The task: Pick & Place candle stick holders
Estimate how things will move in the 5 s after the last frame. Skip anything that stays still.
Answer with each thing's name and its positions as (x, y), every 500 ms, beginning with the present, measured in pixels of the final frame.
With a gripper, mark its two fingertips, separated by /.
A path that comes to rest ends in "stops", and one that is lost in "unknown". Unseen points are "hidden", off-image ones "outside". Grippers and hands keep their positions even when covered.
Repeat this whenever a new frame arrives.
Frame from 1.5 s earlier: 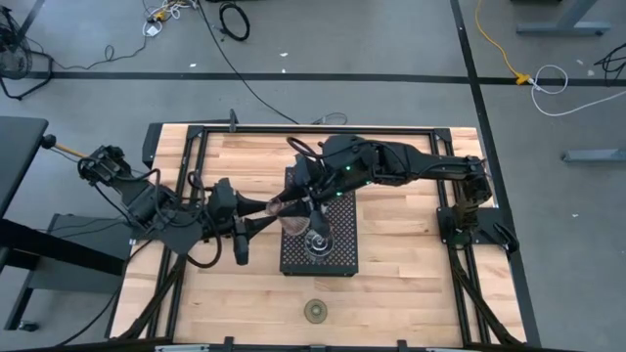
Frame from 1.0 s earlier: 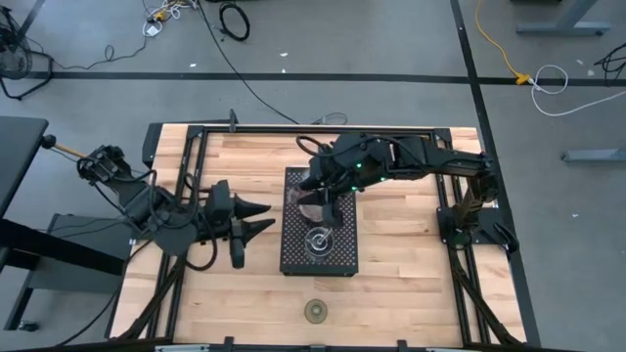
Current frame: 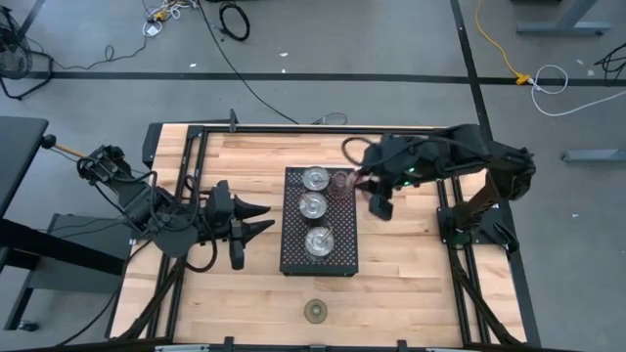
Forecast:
pink glass candlestick holder: (347, 185) (350, 194) (353, 203) (353, 208) (347, 207) (341, 208) stops
robot's right gripper: (352, 186)/(354, 178) (381, 179)/(383, 172) (356, 197)/(357, 191) (351, 196)/(352, 190) (341, 199)/(343, 194) (338, 200)/(340, 193) (337, 204)/(339, 196) (336, 206)/(340, 194) (335, 209)/(339, 196) (340, 204)/(343, 190) (360, 226)/(356, 213)

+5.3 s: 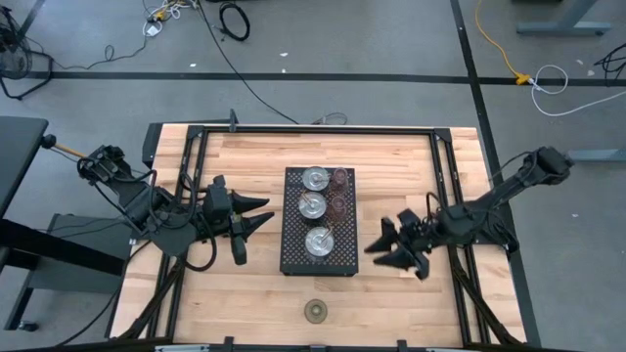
robot's left gripper: (269, 201)/(274, 213) (270, 205)/(274, 216) (270, 203)/(274, 213) (273, 217)/(276, 228) stops
robot's right gripper: (371, 260)/(364, 250) (381, 310)/(374, 302) (389, 332)/(382, 323) (343, 333)/(343, 321) (329, 317)/(332, 304) (322, 320)/(325, 305) (316, 318)/(319, 303) (314, 317)/(317, 302) (315, 317)/(318, 302) (312, 319)/(314, 304) (310, 314)/(313, 299)

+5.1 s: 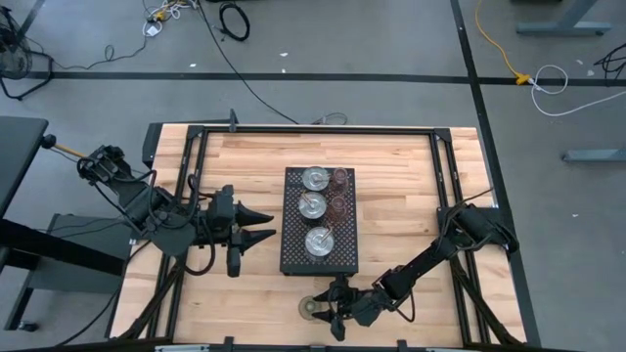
green glass candlestick holder: (310, 308) (308, 308) (307, 305) (306, 309) (311, 311) (318, 312) (326, 313) (329, 313) (332, 313) (349, 289) (352, 266)
robot's right gripper: (310, 314)/(313, 300) (308, 318)/(310, 300) (307, 309)/(308, 291) (304, 316)/(303, 298) (294, 308)/(294, 297) (300, 318)/(300, 310) (314, 316)/(315, 307) (316, 320)/(317, 311) (318, 317)/(318, 308) (335, 287)/(337, 278) (340, 259)/(344, 251)

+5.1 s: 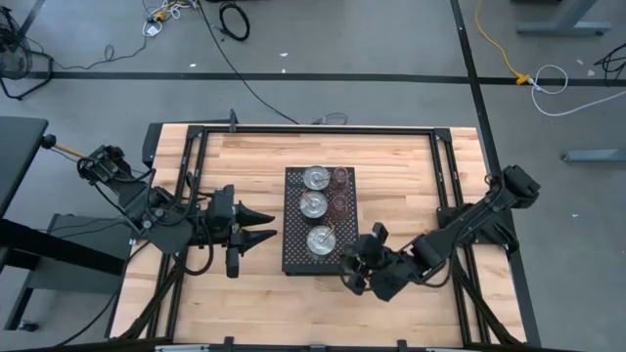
green glass candlestick holder: (351, 262) (345, 254) (339, 247) (339, 247) (338, 246) (340, 244) stops
robot's left gripper: (275, 219)/(276, 231) (275, 219)/(276, 231) (274, 219)/(276, 231) (274, 219)/(276, 231) (274, 219)/(276, 231) (274, 218)/(276, 230) (274, 218)/(276, 230) (274, 218)/(276, 230) (274, 214)/(276, 226) (271, 209)/(274, 221) (275, 189)/(280, 199)
robot's right gripper: (339, 254)/(343, 246) (335, 236)/(339, 229) (330, 235)/(334, 228) (330, 236)/(335, 228) (329, 238)/(335, 228) (328, 242)/(336, 229) (333, 238)/(340, 225) (333, 240)/(340, 226) (344, 232)/(349, 217) (416, 248)/(403, 234) (440, 216)/(430, 201)

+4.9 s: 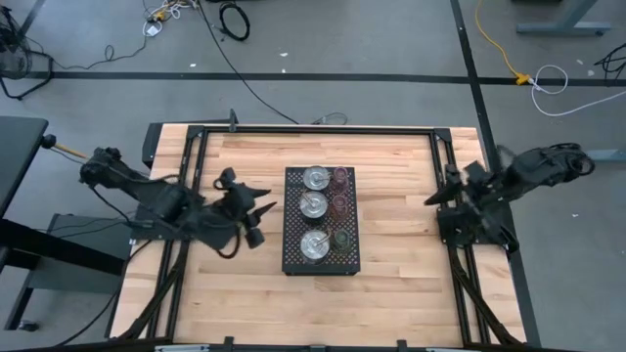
robot's left gripper: (271, 191)/(276, 201) (296, 181)/(300, 189) (279, 187)/(281, 195) (258, 195)/(257, 203) (248, 190)/(248, 198) (247, 181)/(248, 188) (250, 190)/(252, 197) stops
robot's right gripper: (430, 220)/(422, 205) (455, 214)/(443, 204) (452, 210)/(441, 196) (419, 209)/(413, 196) (406, 199)/(404, 187) (397, 200)/(394, 189) (389, 204)/(389, 191) (386, 222)/(383, 208) (384, 208)/(384, 194) stops

